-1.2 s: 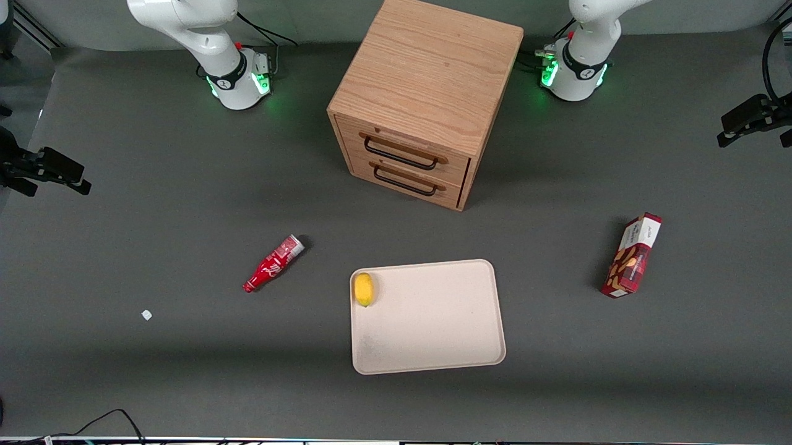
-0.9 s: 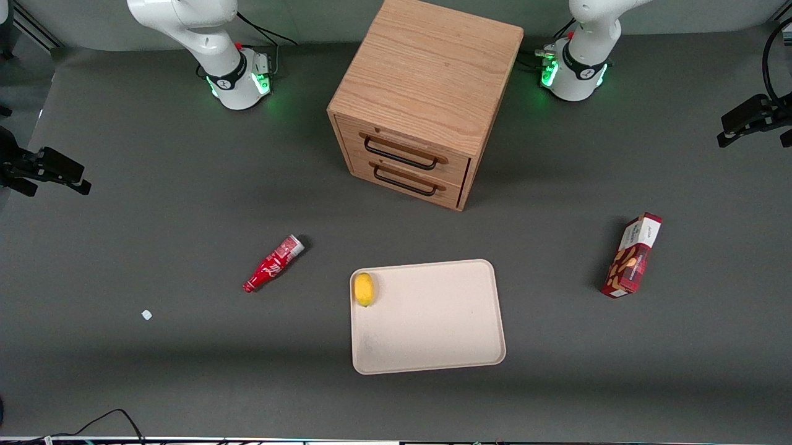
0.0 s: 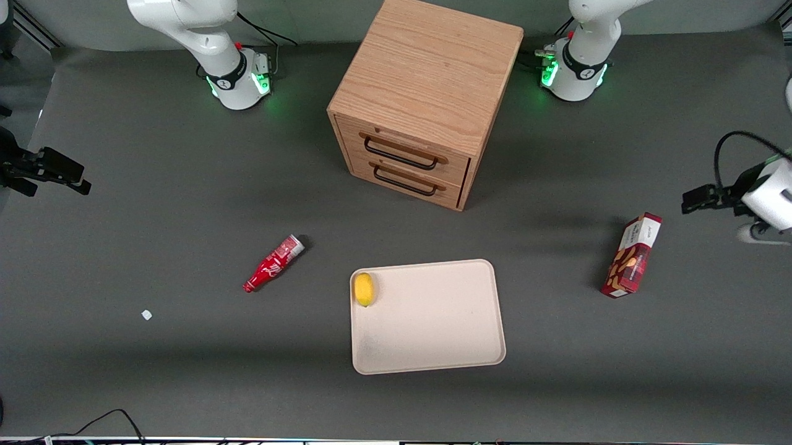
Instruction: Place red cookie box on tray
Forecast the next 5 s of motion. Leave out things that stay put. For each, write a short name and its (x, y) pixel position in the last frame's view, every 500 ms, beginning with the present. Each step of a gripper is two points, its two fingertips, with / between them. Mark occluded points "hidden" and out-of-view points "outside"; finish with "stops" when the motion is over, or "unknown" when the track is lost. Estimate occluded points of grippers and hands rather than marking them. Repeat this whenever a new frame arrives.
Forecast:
red cookie box: (632, 255) (632, 255) (632, 255) (632, 255) (632, 255) (632, 256) (639, 257) (645, 262) (577, 276) (520, 292) (495, 300)
gripper: (686, 207)/(735, 209) (644, 236)/(686, 241) (621, 248)/(659, 258) (616, 255)/(652, 264) (621, 257)/(645, 263) (625, 260)/(634, 262) (637, 261)/(646, 263) (639, 267)/(649, 268) (575, 282)/(584, 282) (501, 301)/(509, 301) (488, 307)/(495, 306)

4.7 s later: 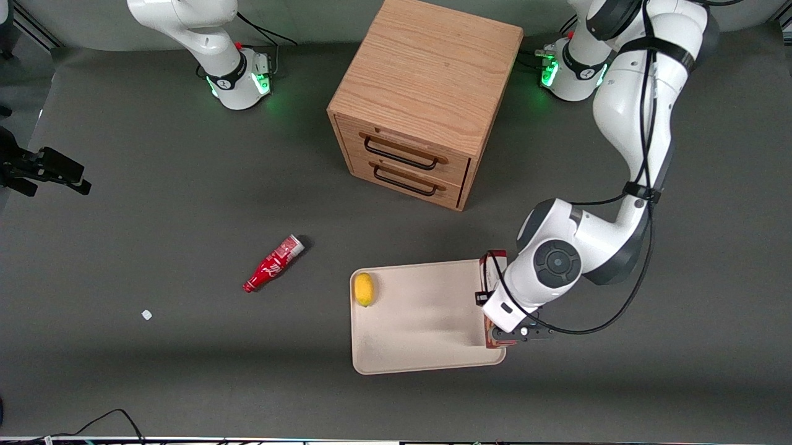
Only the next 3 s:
gripper: (493, 305)/(501, 305) (486, 306)/(494, 305) (485, 306)/(493, 306) (474, 313)/(497, 310) (485, 318)/(522, 313) (563, 273)/(606, 271) (673, 210)/(721, 203)

